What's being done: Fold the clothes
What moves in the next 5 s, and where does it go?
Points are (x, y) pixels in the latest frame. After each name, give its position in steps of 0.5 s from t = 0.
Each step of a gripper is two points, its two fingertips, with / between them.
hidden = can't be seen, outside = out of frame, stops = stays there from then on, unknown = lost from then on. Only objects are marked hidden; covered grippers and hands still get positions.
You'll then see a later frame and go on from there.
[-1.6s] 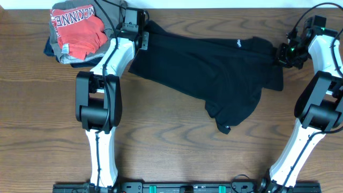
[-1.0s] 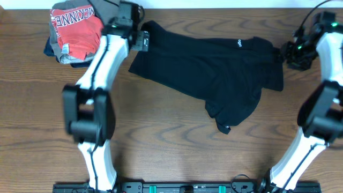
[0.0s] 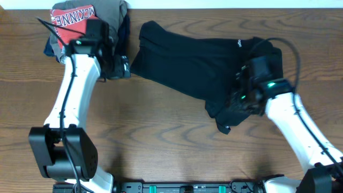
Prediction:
black t-shirt: (214, 72) (214, 72) (214, 72) (213, 72) (209, 76) (205, 81) (205, 83) (207, 83) (208, 79) (205, 78) (205, 78)
robot's left gripper: (100, 75)/(126, 73) (116, 77)/(138, 78) (122, 68)/(142, 70) (134, 71)/(140, 72) (131, 93)/(131, 93) (126, 94)/(127, 94) (125, 97)/(125, 97) (115, 94)/(116, 94) (115, 94)/(116, 94) (120, 89)/(120, 89) (117, 83)/(127, 82)
robot's right gripper: (225, 104)/(238, 107) (212, 125)/(222, 125) (219, 127)/(227, 128) (221, 127)/(228, 128) (223, 128)/(231, 130) (222, 135)/(235, 138) (235, 138)/(235, 138) (260, 129)/(260, 129) (264, 91)/(264, 91) (256, 72)/(256, 72) (242, 71)/(249, 72)

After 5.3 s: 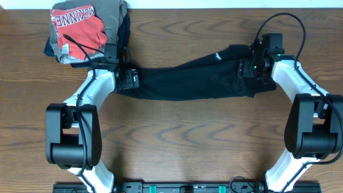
black t-shirt: (205, 78) (205, 78) (205, 78) (198, 79) (185, 80) (200, 79) (205, 79) (205, 79) (205, 79) (205, 79) (210, 78)
robot's left gripper: (110, 83)/(133, 81) (114, 79)/(137, 80) (120, 77)/(139, 78) (126, 84)/(127, 84) (114, 70)/(114, 70) (157, 70)/(158, 70) (184, 70)/(184, 70) (180, 62)/(201, 69) (136, 58)/(161, 61) (110, 64)/(135, 64) (110, 65)/(135, 64)
robot's right gripper: (237, 70)/(254, 72) (241, 58)/(266, 61) (241, 61)/(267, 63) (244, 64)/(264, 66) (243, 66)/(262, 68) (243, 67)/(262, 69) (242, 67)/(262, 69) (242, 67)/(263, 69) (244, 66)/(265, 69) (238, 72)/(255, 75) (240, 74)/(241, 75)

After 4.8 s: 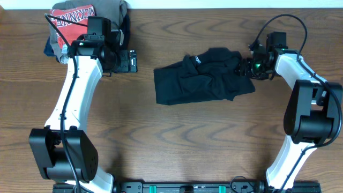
black t-shirt: (205, 79) (216, 76) (227, 72) (232, 71) (213, 75) (209, 76) stops
robot's left gripper: (110, 65)/(135, 64) (110, 64)/(135, 64) (110, 65)/(135, 64) (110, 64)/(135, 64) (110, 63)/(135, 63) (110, 61)/(135, 62) (110, 61)/(135, 62) (110, 61)/(135, 62) (110, 61)/(135, 62) (115, 63)/(140, 64) (147, 77)/(168, 77)
robot's right gripper: (236, 72)/(246, 74) (253, 74)/(253, 74) (280, 61)/(280, 61) (225, 43)/(225, 43) (186, 70)/(192, 67) (181, 89)/(189, 86) (189, 71)/(197, 69) (214, 69)/(214, 69) (205, 86)/(205, 86) (212, 64)/(223, 64) (238, 42)/(261, 46)

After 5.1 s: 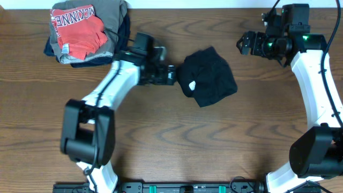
black t-shirt: (207, 77) (208, 77) (215, 78) (217, 77) (199, 63) (159, 23) (104, 4) (91, 12) (92, 16) stops
robot's left gripper: (155, 78)/(177, 79) (173, 83)/(193, 80) (185, 79)/(204, 76) (205, 85)/(205, 85) (184, 67)/(185, 67) (158, 11)/(159, 10) outside (89, 18)/(89, 17) (85, 28)/(100, 18) (64, 28)/(91, 23) (62, 28)/(90, 23)
robot's right gripper: (238, 44)/(261, 49) (239, 48)/(263, 53) (239, 48)/(263, 53) (239, 48)/(264, 53) (241, 49)/(266, 53) (241, 49)/(266, 54) (240, 52)/(265, 57) (240, 54)/(264, 59) (240, 55)/(264, 59) (237, 55)/(261, 59) (236, 56)/(260, 60)

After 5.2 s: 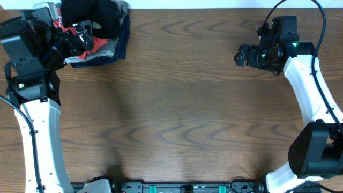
robot's left gripper: (62, 28)/(90, 23) (62, 28)/(90, 24) (61, 28)/(90, 24) (61, 28)/(90, 24) (61, 28)/(90, 24) (61, 28)/(90, 24) (61, 28)/(90, 24) (67, 36)/(96, 33) (84, 58)/(116, 69) (89, 94)/(120, 99) (87, 100)/(119, 103)
robot's right gripper: (236, 58)/(260, 62) (232, 37)/(260, 37) (248, 78)/(278, 77) (247, 105)/(276, 104) stops

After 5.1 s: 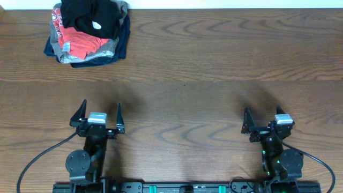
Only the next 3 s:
robot's left gripper: (86, 101)/(118, 104) (87, 103)/(119, 105) (89, 104)/(119, 105) (91, 108)/(120, 108) stops

